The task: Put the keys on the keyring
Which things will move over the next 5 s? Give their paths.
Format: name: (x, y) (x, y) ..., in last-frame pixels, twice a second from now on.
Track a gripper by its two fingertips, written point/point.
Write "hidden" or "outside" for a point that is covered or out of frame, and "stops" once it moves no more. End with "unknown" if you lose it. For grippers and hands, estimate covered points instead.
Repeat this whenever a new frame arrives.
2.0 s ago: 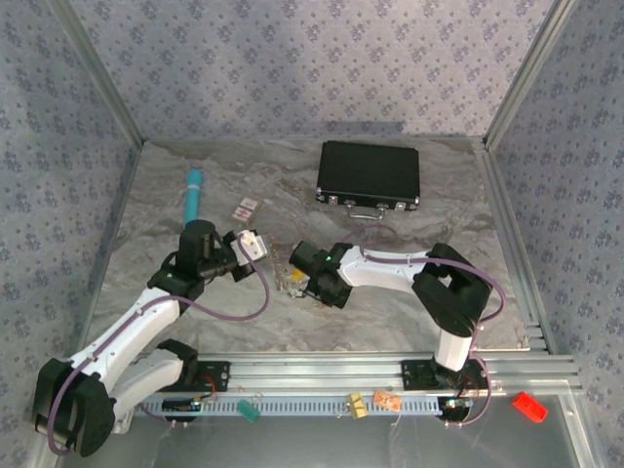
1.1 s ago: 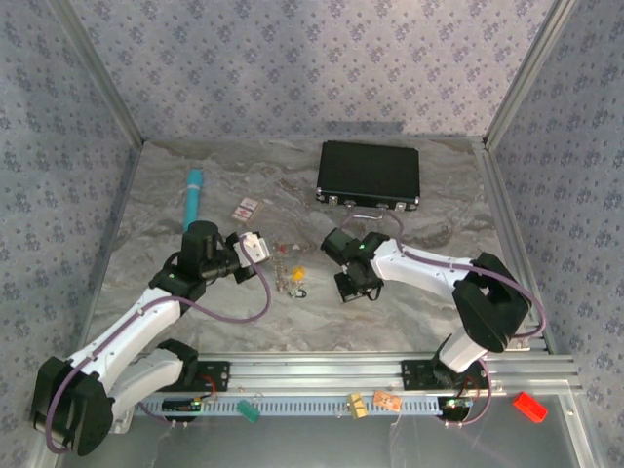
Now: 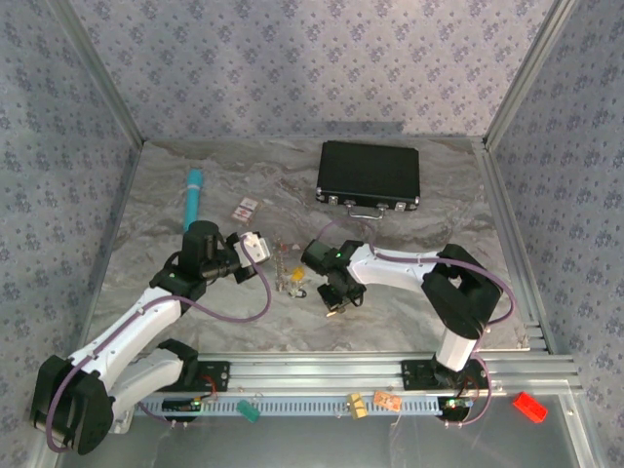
small key with blue head: (334, 311) (334, 311) (334, 311) (334, 311) (334, 311) (331, 301) (323, 280) (307, 271) (292, 270) (284, 267) (284, 267)
robot's left gripper: (272, 249)/(272, 249) (272, 249)/(272, 249) (272, 249)/(272, 249) (272, 249)/(272, 249) (272, 249)/(272, 249) (272, 249)/(272, 249) (277, 254)/(277, 254) (283, 262)/(283, 262) (285, 265)/(285, 265) stops
robot's right gripper: (335, 305)/(345, 299) (338, 304)/(343, 301) (339, 303)/(343, 301) (339, 303)/(341, 301) (340, 303)/(341, 302) (337, 295)/(337, 295) (331, 267)/(331, 267) (308, 262)/(308, 262) (298, 263)/(298, 262) (289, 260)/(289, 260) (288, 260)/(288, 260)

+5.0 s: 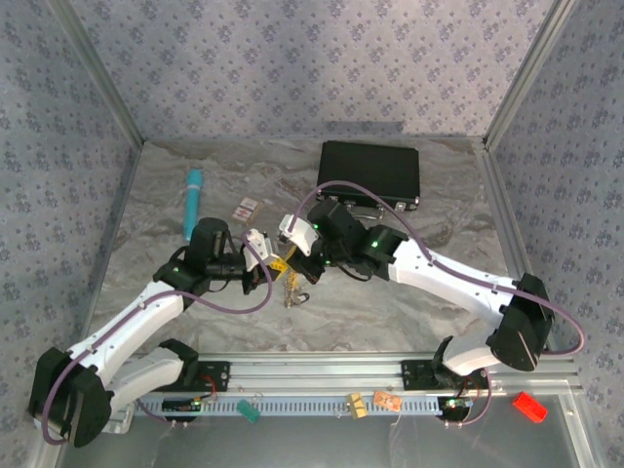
small key with blue head: (284, 267) (290, 269) (290, 271) (289, 273) (290, 275) (291, 276) (291, 276) (294, 279) (298, 282) stops
robot's left gripper: (286, 267)/(286, 267) (287, 268)/(287, 268) (287, 268)/(287, 268) (287, 268)/(287, 268) (287, 268)/(287, 268) (287, 267)/(287, 267) (287, 266)/(287, 266) (287, 268)/(287, 268) (289, 276)/(289, 276) stops
robot's right gripper: (288, 261)/(288, 260) (295, 265)/(295, 265) (292, 266)/(292, 266) (288, 266)/(288, 265) (288, 264)/(288, 263) (290, 261)/(290, 261) (294, 261)/(294, 260) (296, 262)/(305, 252) (305, 279)/(309, 264) (297, 282)/(298, 274) (296, 277)/(296, 277)

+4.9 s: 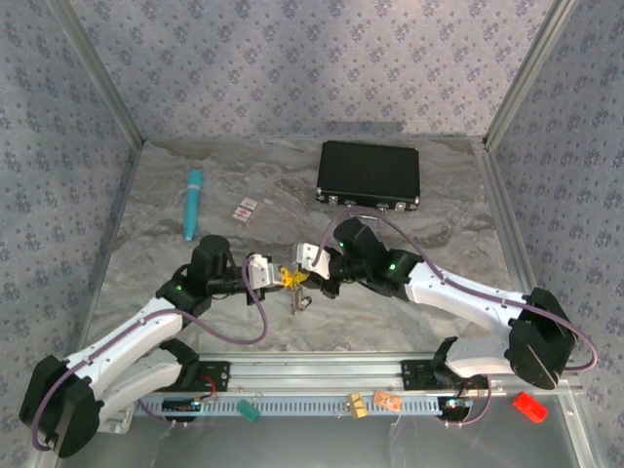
robot's right gripper: (296, 278)/(296, 278) (296, 273)/(296, 272) (293, 272)/(293, 272) (309, 272)/(311, 260) (307, 272)/(308, 260) (302, 282)/(302, 270) (300, 281)/(300, 273) (300, 275)/(300, 275) stops

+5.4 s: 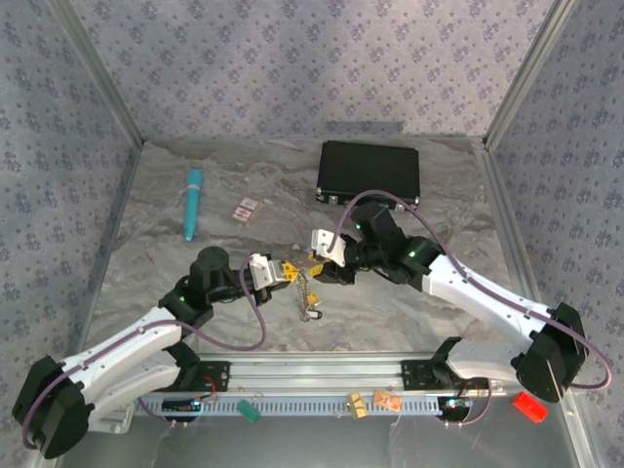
robot's right gripper: (309, 271)/(310, 260) (303, 274)/(304, 267) (307, 270)/(307, 269) (306, 271)/(306, 271) (309, 275)/(310, 265) (302, 275)/(303, 268) (306, 271)/(306, 271) (305, 274)/(305, 273) (304, 276)/(304, 276) (311, 272)/(312, 263) (307, 271)/(308, 262)

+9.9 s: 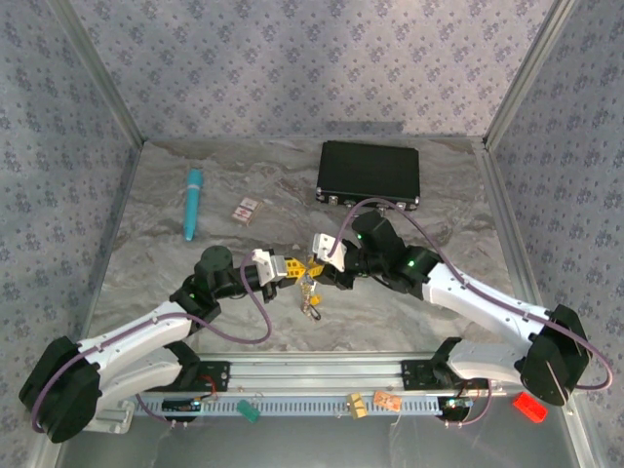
small key with blue head: (312, 285) (311, 286) (311, 287) (309, 284) (307, 274) stops
robot's left gripper: (305, 269)/(305, 269) (305, 267)/(305, 271) (304, 264)/(305, 272) (305, 270)/(305, 270) (302, 264)/(302, 264) (301, 261)/(301, 261) (302, 262)/(302, 262) (303, 263)/(303, 263) (304, 263)/(304, 263) (304, 263)/(304, 263) (303, 254)/(306, 263)
robot's right gripper: (309, 272)/(310, 265) (309, 270)/(309, 270) (309, 272)/(309, 272) (308, 276)/(309, 262) (320, 262)/(325, 247) (321, 258)/(326, 244) (312, 264)/(314, 254) (308, 265)/(308, 263) (307, 268)/(309, 260) (307, 264)/(307, 264) (310, 263)/(310, 263)

